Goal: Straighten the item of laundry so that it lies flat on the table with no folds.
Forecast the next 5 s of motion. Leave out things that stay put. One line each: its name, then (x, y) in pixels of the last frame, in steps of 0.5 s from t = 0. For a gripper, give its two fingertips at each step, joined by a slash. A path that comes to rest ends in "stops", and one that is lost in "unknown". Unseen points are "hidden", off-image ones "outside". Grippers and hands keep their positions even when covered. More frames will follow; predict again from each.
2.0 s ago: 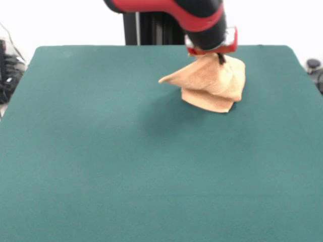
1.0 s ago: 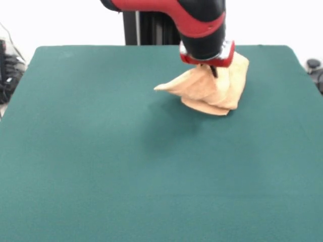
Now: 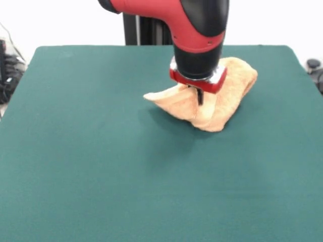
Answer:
orange towel: (210, 94) (196, 100) (184, 102) (181, 102) (182, 103) (180, 104) (180, 104) (179, 109) (170, 126) (160, 139) (157, 143)
gripper: (199, 99)/(199, 99) (187, 116)/(187, 116) (179, 124)/(179, 124) (175, 129)/(175, 129) (176, 129)/(176, 129) (174, 131)/(174, 131) (174, 131)/(174, 131) (175, 134)/(175, 134) (164, 158)/(164, 158) (147, 176)/(147, 176) (143, 181)/(143, 181)

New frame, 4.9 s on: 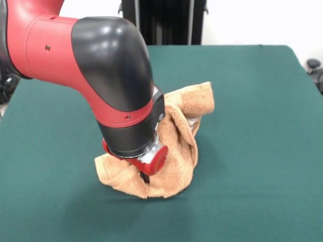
orange towel: (157, 143) (157, 144) (157, 144) (157, 145) (157, 145) (163, 143) (160, 142) (148, 143) (136, 147) (131, 151) (131, 152)
gripper: (143, 181)/(143, 181) (142, 182)/(142, 182) (142, 182)/(142, 182) (142, 183)/(142, 183) (143, 184)/(143, 184) (148, 173)/(148, 173) (148, 168)/(148, 168) (140, 169)/(140, 169) (111, 190)/(111, 190) (104, 195)/(104, 195) (104, 196)/(104, 196)

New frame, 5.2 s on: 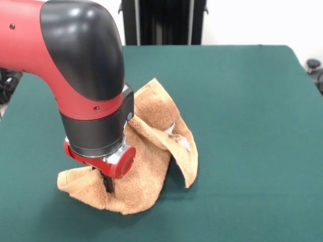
orange towel: (131, 151) (131, 150) (129, 148) (126, 144) (121, 136) (107, 135) (96, 133) (91, 131) (93, 131) stops
gripper: (105, 191)/(105, 191) (105, 189)/(105, 189) (103, 189)/(103, 189) (97, 178)/(97, 178) (93, 148)/(93, 148) (84, 137)/(84, 137) (84, 120)/(84, 120) (85, 111)/(85, 111) (89, 111)/(89, 111) (92, 113)/(92, 113) (92, 112)/(92, 112)

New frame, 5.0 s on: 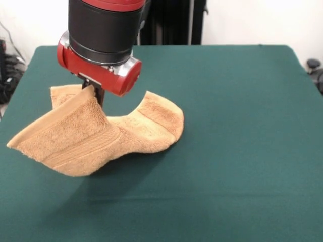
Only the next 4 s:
orange towel: (94, 131) (98, 127) (107, 124) (109, 123) (110, 122) (112, 117) (111, 120) (106, 129) (113, 166)
gripper: (91, 112)/(91, 112) (94, 104)/(94, 104) (119, 95)/(119, 95) (122, 95)/(122, 95) (127, 94)/(127, 94) (127, 79)/(127, 79) (125, 86)/(125, 86) (109, 92)/(109, 92) (112, 107)/(96, 89)

